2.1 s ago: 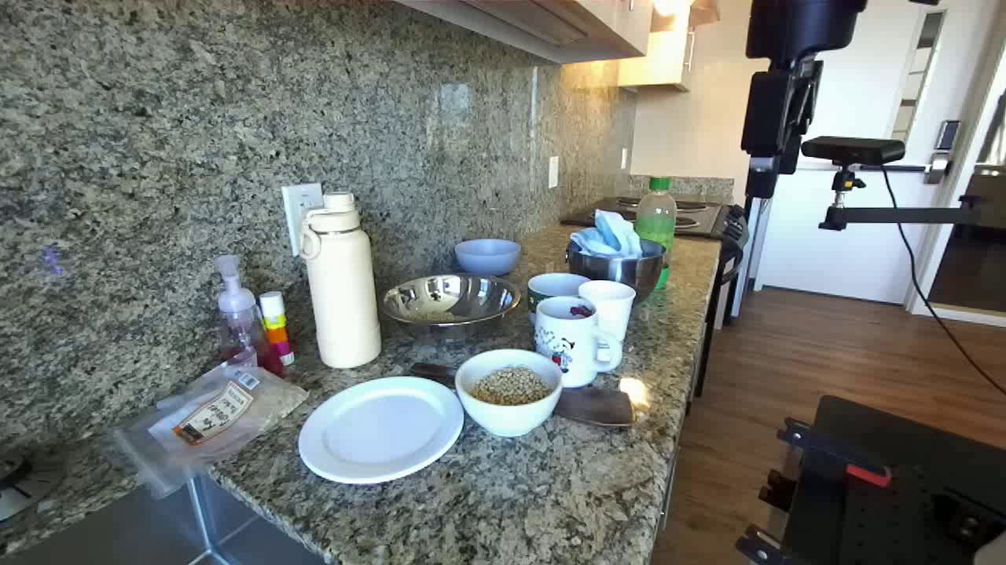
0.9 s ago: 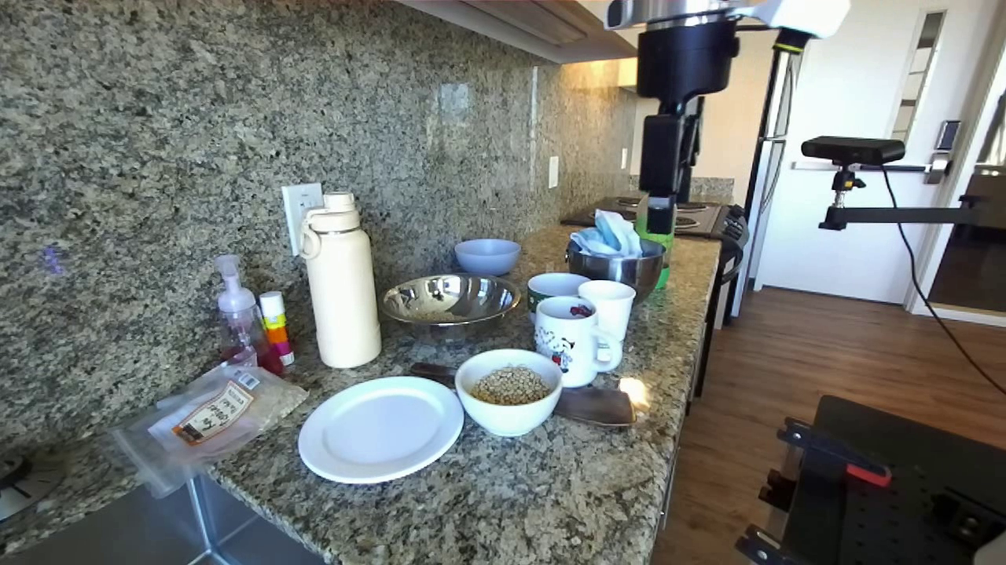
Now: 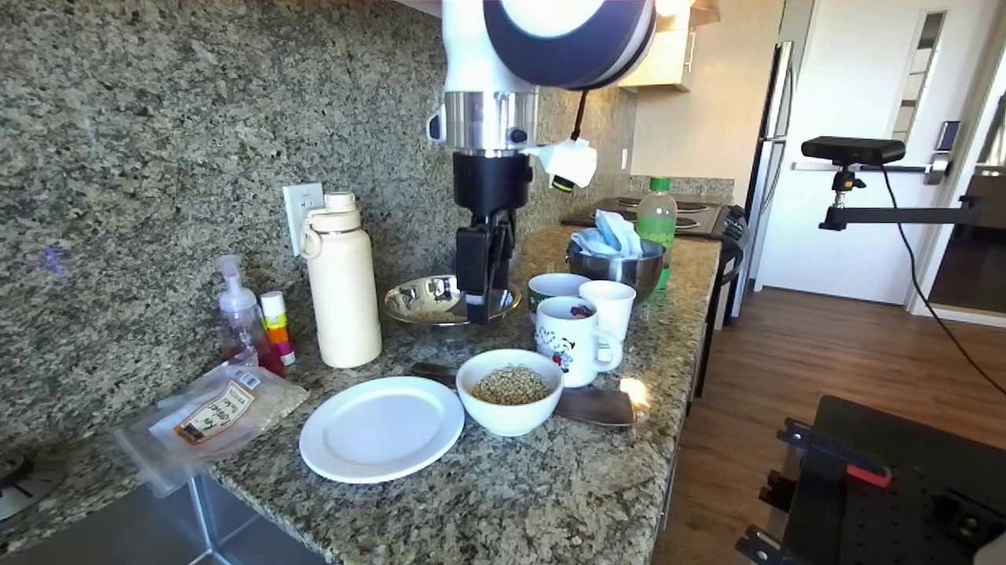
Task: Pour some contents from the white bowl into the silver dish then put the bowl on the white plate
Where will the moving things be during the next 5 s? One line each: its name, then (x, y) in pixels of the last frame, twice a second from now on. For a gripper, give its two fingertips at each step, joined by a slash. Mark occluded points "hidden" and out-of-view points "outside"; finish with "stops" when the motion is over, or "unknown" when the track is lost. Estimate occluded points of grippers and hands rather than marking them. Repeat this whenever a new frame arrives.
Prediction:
white bowl of grains: (509, 392) (509, 392) (509, 392) (509, 392) (505, 394) (500, 396) (492, 391) (496, 365) (487, 324) (471, 277) (454, 231)
gripper: (497, 287)/(479, 319) (478, 333)/(462, 366) (480, 376)/(464, 414) (488, 391)/(474, 431) (492, 399)/(479, 439) (488, 423)/(482, 443) (481, 415)/(479, 421) (485, 375)/(482, 379) (470, 337)/(468, 340) (436, 279)/(433, 282) (428, 224)/(425, 225)

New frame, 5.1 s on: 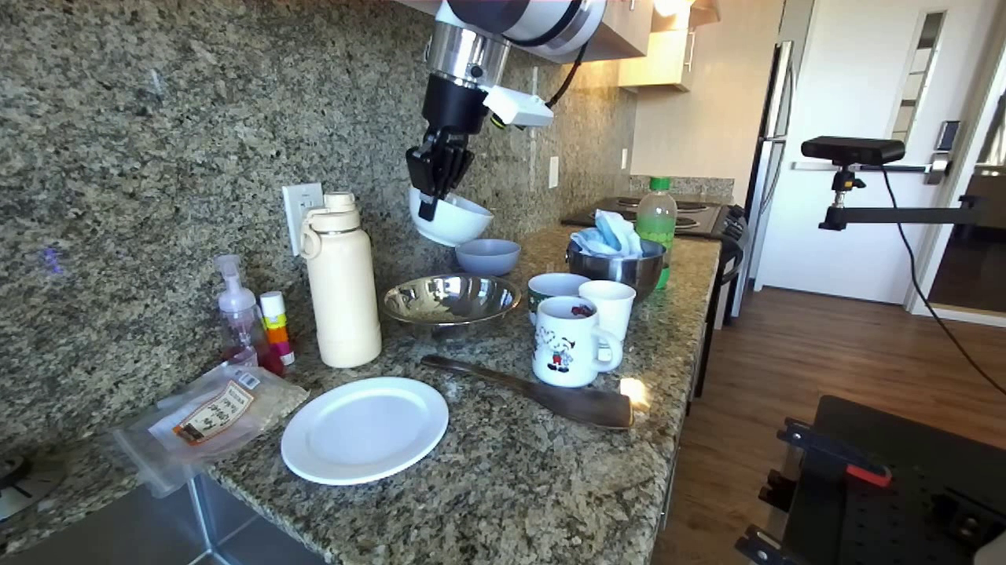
white bowl of grains: (450, 218) (447, 224) (430, 249) (409, 261) (402, 262) (393, 256) (384, 246) (386, 241) (388, 235) stops
gripper: (429, 215)/(425, 217) (429, 219)/(425, 221) (409, 247)/(405, 248) (386, 253)/(382, 253) (387, 254)/(384, 252) (389, 248)/(386, 246) (369, 226)/(368, 223) (363, 216)/(362, 213) (378, 219)/(377, 216) stops

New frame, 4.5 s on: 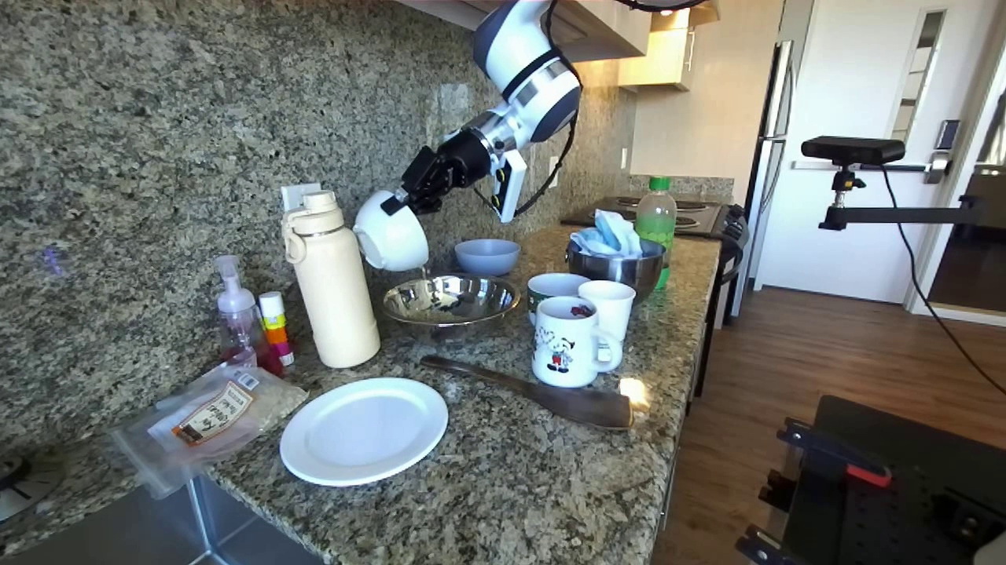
white bowl of grains: (390, 232) (390, 232) (395, 235) (394, 247) (180, 260) (451, 260) (448, 274) (446, 289) (435, 314) (420, 345) (406, 377)
white plate: (365, 430) (365, 430) (365, 430) (343, 431) (91, 438) (365, 430) stops
cream water bottle: (333, 282) (332, 282) (333, 282) (321, 284) (90, 287) (341, 284) stops
gripper: (386, 217)/(385, 214) (385, 217)/(384, 214) (389, 220)/(388, 217) (404, 234)/(403, 232) (413, 253)/(410, 252) (438, 262)/(436, 264) (435, 286)/(433, 289) (436, 291)/(434, 294) (426, 347)/(425, 350) (416, 389)/(414, 394) (399, 401)/(398, 407)

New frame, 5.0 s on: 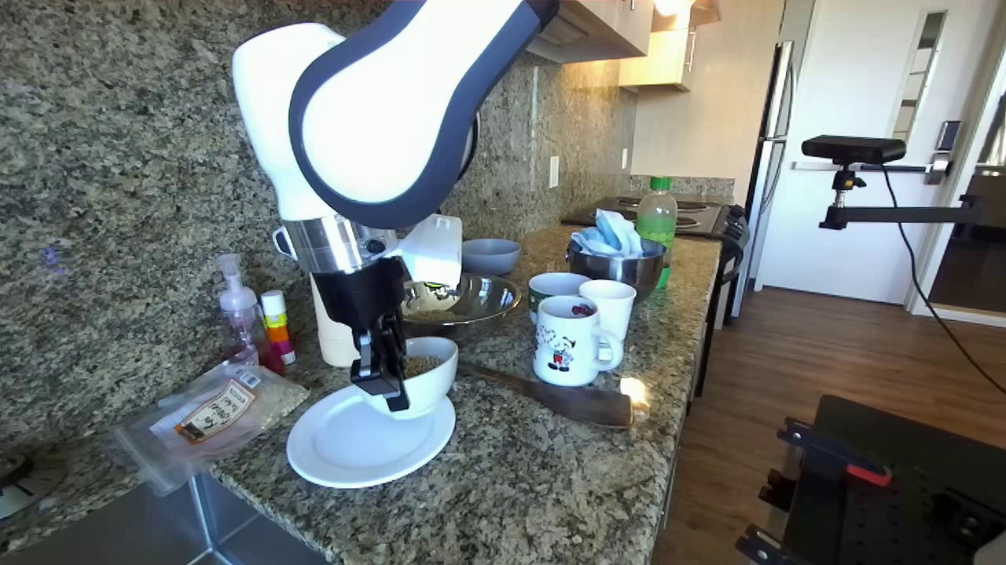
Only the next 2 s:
white bowl of grains: (406, 377) (388, 387) (387, 402) stops
gripper: (399, 401)/(398, 407) (381, 416)/(380, 423) (379, 411)/(375, 437) (379, 379)/(372, 436) (373, 342)/(370, 383)

